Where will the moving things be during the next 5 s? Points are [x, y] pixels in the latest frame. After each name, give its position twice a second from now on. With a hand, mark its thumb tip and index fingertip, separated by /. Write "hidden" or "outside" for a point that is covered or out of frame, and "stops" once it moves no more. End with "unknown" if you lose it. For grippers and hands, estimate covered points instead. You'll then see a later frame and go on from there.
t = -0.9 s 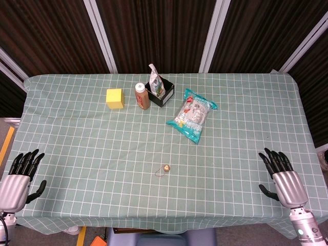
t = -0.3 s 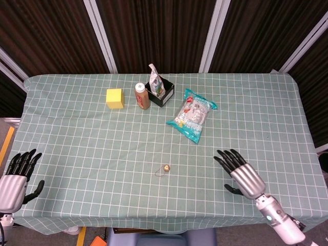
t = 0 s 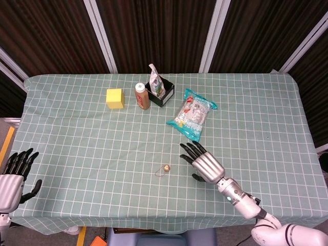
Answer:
small gold bell with string loop: [166, 168] [166, 168] [166, 169] [166, 168] [166, 169] [166, 168] [159, 173] [173, 170] [176, 172] stops
right robot hand: [193, 175]/[180, 156] [174, 171]/[168, 161] [170, 171]/[165, 165] [167, 170]/[163, 165] [167, 169]/[164, 165] [167, 169]/[164, 165] [162, 173]/[159, 169] [175, 171]/[172, 166] [178, 172]/[175, 168] [176, 173]/[174, 169] [182, 171]/[173, 158]

